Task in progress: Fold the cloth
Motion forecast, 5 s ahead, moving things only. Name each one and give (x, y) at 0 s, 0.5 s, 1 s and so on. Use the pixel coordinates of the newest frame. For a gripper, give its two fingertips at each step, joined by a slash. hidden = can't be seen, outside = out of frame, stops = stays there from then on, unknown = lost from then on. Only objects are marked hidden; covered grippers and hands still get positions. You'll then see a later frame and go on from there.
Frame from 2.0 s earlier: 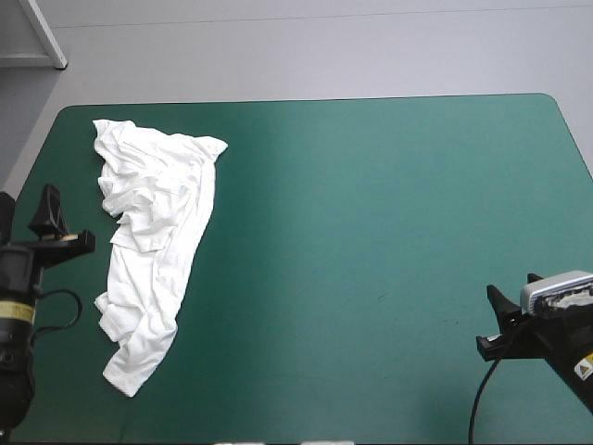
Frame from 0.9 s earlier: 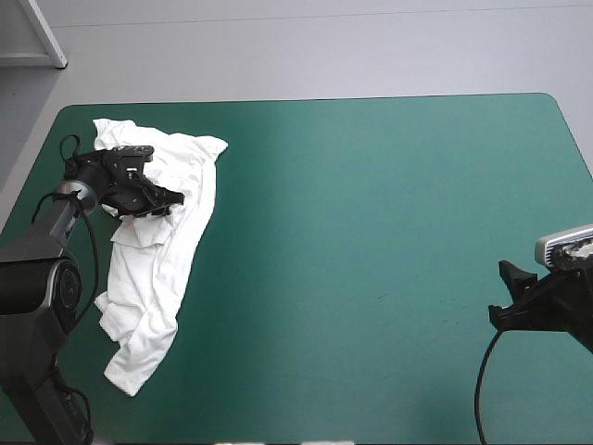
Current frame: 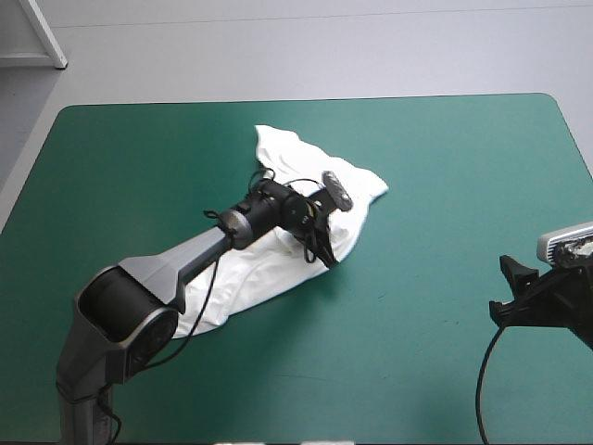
white t-shirt: (280, 235) (345, 273) (347, 283) stops
left gripper: (307, 238)/(310, 241) (371, 281)/(373, 284) (362, 265)/(378, 252) (304, 245)/(332, 225) (233, 269)/(265, 254) (180, 329)/(208, 323) (179, 342)/(203, 332) (192, 339)/(209, 331) (198, 335)/(202, 334) (197, 332)/(200, 331) (184, 314)/(188, 313)
right gripper: (502, 257)/(550, 263) (505, 260)/(552, 266) (504, 270)/(550, 275) (501, 283)/(545, 287) (496, 292)/(539, 295) (489, 295)/(532, 298) (489, 294)/(529, 297) (483, 289)/(520, 293) (453, 283)/(486, 279) (449, 286)/(474, 284) (455, 272)/(460, 272)

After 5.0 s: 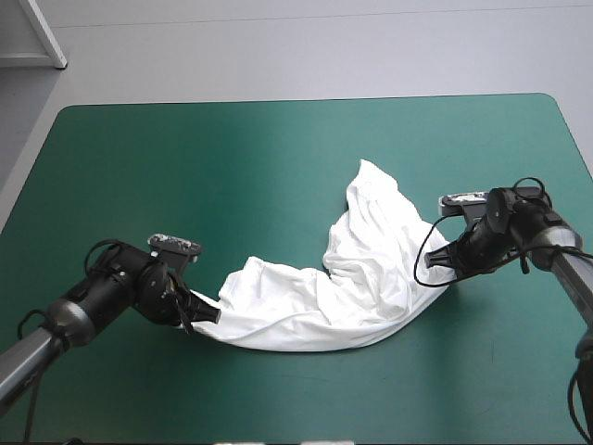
white t-shirt: (347, 284) (329, 249) (329, 186) (334, 205) (338, 224) (339, 239) stops
left gripper: (183, 313)/(187, 312) (133, 195)/(136, 193) (2, 62)/(2, 59) (78, 84)/(80, 82) (155, 107)/(158, 105) (213, 134)/(216, 133) (216, 146)/(221, 146) (208, 136)/(234, 136) (194, 174)/(220, 155) (191, 292)/(215, 280) (217, 322)/(233, 317)
right gripper: (455, 272)/(460, 272) (495, 184)/(500, 184) (561, 86)/(565, 85) (516, 97)/(520, 96) (471, 108)/(475, 108) (431, 118)/(436, 118) (411, 134)/(417, 134) (418, 137)/(447, 136) (462, 170)/(477, 197) (486, 210)/(498, 246) (488, 218)/(500, 254)

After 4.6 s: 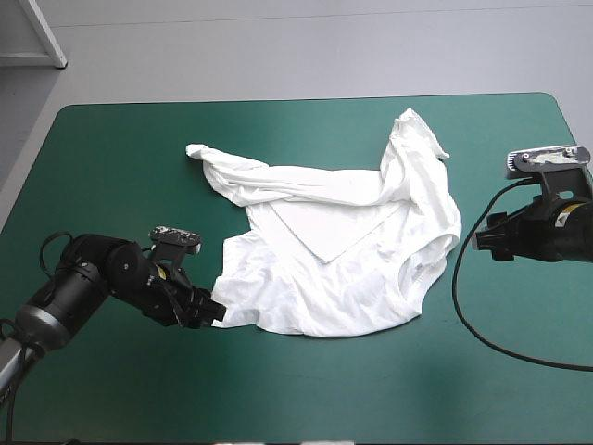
white t-shirt: (338, 239) (338, 239) (337, 239) (331, 240) (331, 238) (334, 223) (337, 207) (351, 150) (339, 127) (356, 168) (359, 201)
left gripper: (191, 323)/(215, 315) (225, 322)/(238, 317) (252, 321)/(256, 319) (243, 320)/(246, 318) (237, 309)/(241, 308) (226, 255)/(230, 252) (215, 200)/(219, 197) (133, 84)/(138, 81) (37, 26)/(43, 21) (124, 46)/(128, 42) (192, 72)/(196, 71)
right gripper: (490, 219)/(502, 256) (488, 218)/(500, 254) (480, 221)/(496, 248) (450, 241)/(482, 234) (432, 243)/(462, 242) (441, 209)/(458, 209) (450, 175)/(455, 175) (509, 63)/(513, 62) outside outside (466, 49)/(470, 49)

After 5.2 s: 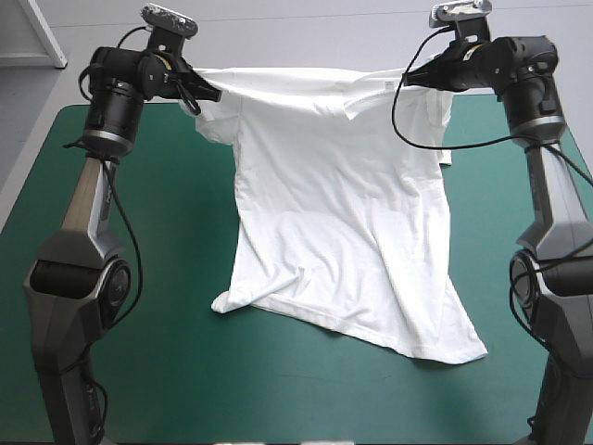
white t-shirt: (344, 203) (347, 226) (347, 225) (347, 225) (347, 225) (347, 225) (347, 225) (347, 225) (347, 225) (347, 225) (340, 205)
left gripper: (196, 87)/(199, 86) (219, 130)/(224, 129) (209, 124)/(230, 117) (196, 160)/(221, 150) (188, 277)/(216, 266) (207, 316)/(232, 296) (226, 309)/(246, 294) (235, 294)/(239, 291) (235, 294)/(239, 291) (235, 294)/(239, 291) (215, 223)/(219, 221)
right gripper: (426, 79)/(431, 79) (403, 118)/(409, 118) (406, 112)/(434, 111) (429, 161)/(463, 158) (454, 236)/(470, 263) (472, 296)/(489, 329) (482, 310)/(501, 344) (483, 340)/(498, 372) (465, 324)/(475, 350) (464, 336)/(469, 339) (469, 261)/(474, 262)

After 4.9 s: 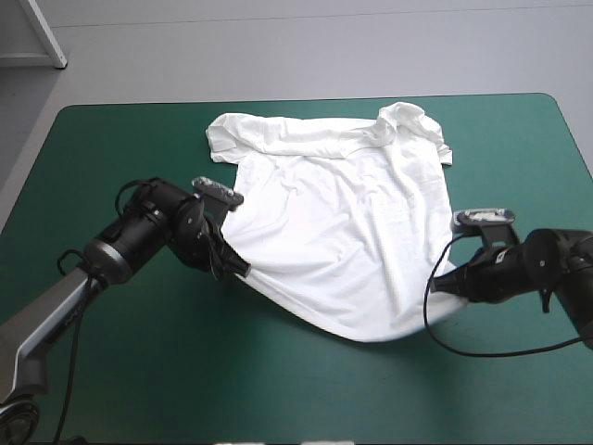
white t-shirt: (343, 215) (325, 157) (312, 163) (302, 197) (302, 142) (294, 67) (288, 107) (295, 152) (307, 177) (310, 238) (310, 263)
left gripper: (221, 251)/(225, 249) (185, 99)/(189, 96) outside (98, 0)/(104, 0) outside (126, 0)/(131, 0) (163, 50)/(167, 49) (196, 130)/(200, 129) (173, 213)/(178, 212) (150, 332)/(155, 330) (147, 374)/(152, 372)
right gripper: (461, 288)/(465, 289) (507, 140)/(512, 139) outside outside outside outside (400, 87)/(405, 87) (406, 129)/(410, 129) (452, 222)/(457, 222) (478, 350)/(483, 350) (475, 401)/(480, 401)

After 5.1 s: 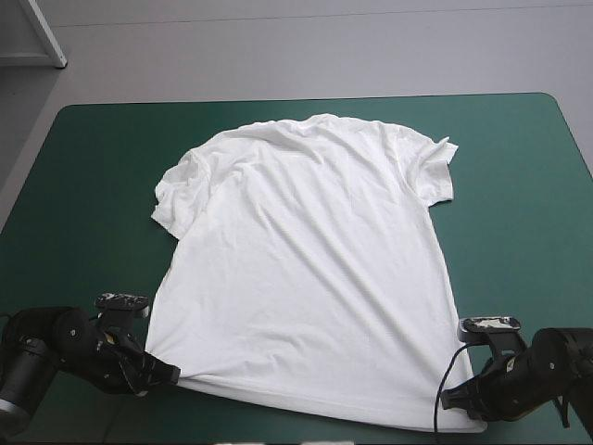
white t-shirt: (310, 269) (310, 274) (309, 274) (309, 274) (310, 274) (311, 274) (306, 270) (301, 265) (296, 241) (293, 167) (301, 141)
left gripper: (146, 383)/(152, 381) (138, 369)/(163, 354) (151, 248)/(186, 247) (167, 246)/(195, 246) (196, 244)/(204, 244) (200, 243)/(205, 243) (191, 225)/(196, 225) (182, 208)/(187, 207) (160, 174)/(165, 172) (115, 98)/(119, 96) (141, 79)/(146, 78)
right gripper: (473, 413)/(479, 413) (460, 357)/(475, 387) (464, 334)/(479, 369) (463, 330)/(477, 365) (453, 282)/(464, 312) (426, 243)/(450, 234) (429, 224)/(446, 218) (431, 205)/(441, 202) (438, 170)/(443, 170) (455, 96)/(460, 96) (443, 65)/(448, 65)

